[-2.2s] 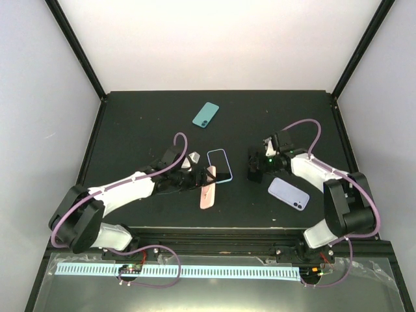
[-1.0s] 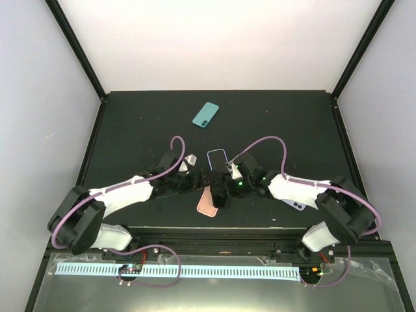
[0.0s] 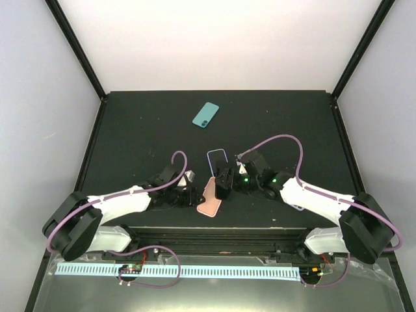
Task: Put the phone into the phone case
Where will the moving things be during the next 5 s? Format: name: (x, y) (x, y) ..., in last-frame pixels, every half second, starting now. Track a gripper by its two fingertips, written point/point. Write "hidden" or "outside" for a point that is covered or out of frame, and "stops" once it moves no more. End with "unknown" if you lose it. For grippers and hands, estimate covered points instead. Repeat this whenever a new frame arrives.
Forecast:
pink phone case: (211, 197) (216, 198) (216, 198) (216, 198) (216, 198) (217, 198) (218, 197) (220, 197) stops
black phone: (223, 181) (220, 182) (216, 189) (216, 192) (216, 197) (217, 200) (218, 197) stops
robot's left gripper: (196, 201)/(205, 200) (205, 207)/(213, 206) (188, 189)/(197, 186) (195, 189)/(202, 187) (199, 190)/(206, 188) (200, 190)/(206, 188) (202, 190)/(208, 188) (203, 192)/(209, 190) (204, 192)/(210, 191) (204, 192)/(211, 190) (208, 193)/(213, 192)
robot's right gripper: (216, 180)/(229, 184) (213, 181)/(226, 185) (208, 188)/(221, 192) (208, 190)/(222, 195) (207, 195)/(221, 200) (209, 198)/(223, 203) (209, 195)/(224, 199) (211, 193)/(226, 198) (212, 191)/(230, 197) (225, 189)/(237, 193) (226, 192)/(235, 195)

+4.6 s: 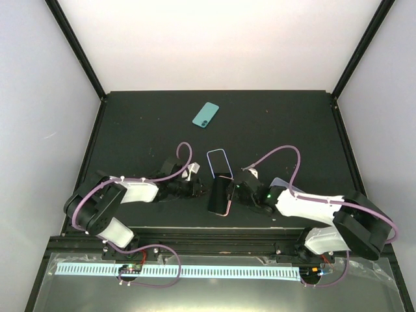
pink phone case: (222, 196) (222, 196) (217, 198) (216, 200) stops
robot's left gripper: (205, 192)/(211, 191) (209, 193)/(213, 192) (207, 198)/(209, 197) (206, 198)/(208, 198) (201, 199)/(206, 199) (198, 203)/(205, 202) (203, 205)/(206, 205) (204, 205)/(209, 205) (200, 207)/(207, 207) (204, 208)/(208, 208) (205, 208)/(207, 208)
robot's right gripper: (226, 189)/(238, 193) (223, 193)/(232, 195) (216, 196)/(223, 197) (216, 200)/(225, 201) (218, 203)/(225, 204) (217, 206)/(224, 207) (219, 209)/(223, 210) stops

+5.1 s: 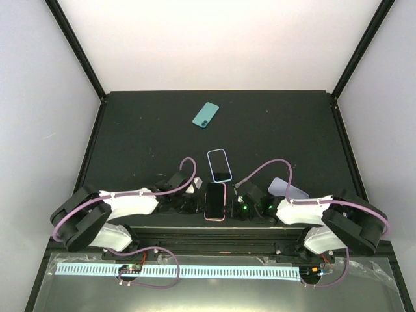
pink phone case: (215, 201) (215, 201) (215, 201) (215, 201) (216, 201) (215, 201) (213, 200) (212, 198) (208, 195) (204, 191) (200, 196)
black phone: (215, 201) (215, 201) (215, 201) (215, 201) (216, 201) (215, 200) (213, 199) (211, 198) (208, 195) (204, 191) (200, 196)
robot's left gripper: (205, 208)/(208, 208) (205, 207)/(209, 207) (203, 207)/(208, 206) (206, 206)/(208, 206) (206, 206)/(209, 206) (205, 207)/(209, 207) (204, 207)/(208, 207) (204, 207)/(209, 207) (191, 186)/(199, 184) (185, 177)/(186, 178) (186, 178)/(184, 180)
robot's right gripper: (221, 211)/(224, 212) (222, 210)/(225, 211) (221, 208)/(225, 209) (220, 208)/(225, 209) (220, 207)/(225, 208) (220, 205)/(224, 207) (217, 204)/(220, 206) (217, 204)/(218, 205) (214, 199)/(214, 199) (214, 199)/(214, 199) (210, 202)/(210, 202)

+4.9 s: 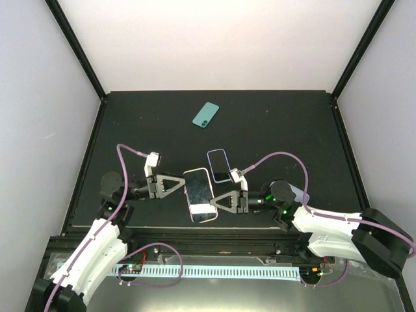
pink phone case: (200, 196) (200, 195) (199, 195) (199, 194) (198, 194) (198, 193) (198, 193) (199, 190) (203, 181) (206, 175) (206, 174)
black phone: (200, 196) (200, 195) (199, 195) (199, 194) (198, 194) (198, 193) (198, 193) (199, 190) (203, 181) (206, 175) (206, 174)
robot's left gripper: (186, 178)/(184, 180) (184, 178)/(182, 179) (183, 177)/(182, 178) (183, 175)/(183, 175) (184, 175)/(183, 175) (184, 175)/(183, 174) (184, 174)/(184, 174) (184, 176)/(185, 175) (185, 182)/(185, 180) (193, 191)/(193, 189) (193, 190)/(194, 190)
robot's right gripper: (210, 202)/(210, 202) (210, 202)/(210, 202) (209, 204)/(208, 204) (208, 202)/(208, 202) (208, 201)/(207, 201) (208, 201)/(208, 201) (208, 200)/(207, 200) (207, 200)/(206, 200) (213, 187)/(213, 188) (211, 183)/(212, 184) (211, 183)/(212, 184)

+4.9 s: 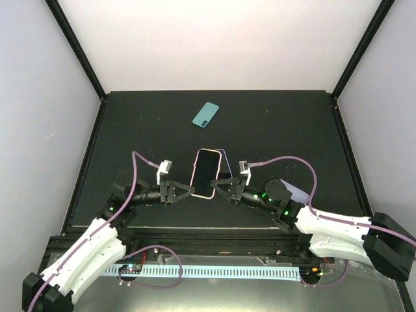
pink phone case: (206, 174) (206, 175) (202, 182) (203, 193) (201, 196) (204, 187) (207, 176) (206, 170) (203, 171) (195, 172) (184, 173)
black phone: (206, 174) (206, 175) (202, 182) (203, 193) (201, 196) (204, 187) (207, 176) (206, 170) (203, 171) (195, 172) (183, 173)
robot's left gripper: (193, 190)/(194, 190) (193, 191)/(193, 191) (187, 183)/(189, 183) (185, 170)/(189, 175) (188, 172)/(188, 172) (184, 171)/(188, 174) (188, 182)/(191, 184) (192, 184)/(193, 184) (189, 185)/(192, 184) (162, 175)/(179, 175) (152, 176)/(172, 176)
robot's right gripper: (211, 183)/(212, 183) (209, 183)/(209, 184) (206, 190)/(207, 190) (209, 202)/(209, 202) (207, 204)/(207, 204) (206, 200)/(206, 200) (212, 185)/(213, 185) (208, 178)/(209, 178) (206, 180)/(206, 180) (197, 181)/(198, 182) (187, 179)/(188, 179)

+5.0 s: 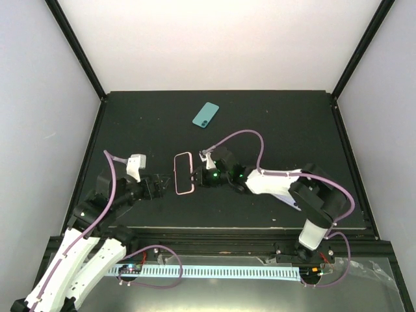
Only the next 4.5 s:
lavender phone case: (289, 194) (289, 194) (289, 194) (289, 194) (289, 194) (289, 194) (289, 194) (286, 191) (268, 190) (250, 199)
robot's right gripper: (187, 179)/(188, 179) (187, 178)/(189, 179) (191, 177)/(196, 178) (206, 169)/(214, 169) (249, 177)/(257, 180) (261, 181)/(268, 184) (265, 184)/(271, 186) (265, 184)/(267, 184) (248, 191)/(248, 191) (231, 210)/(232, 209)

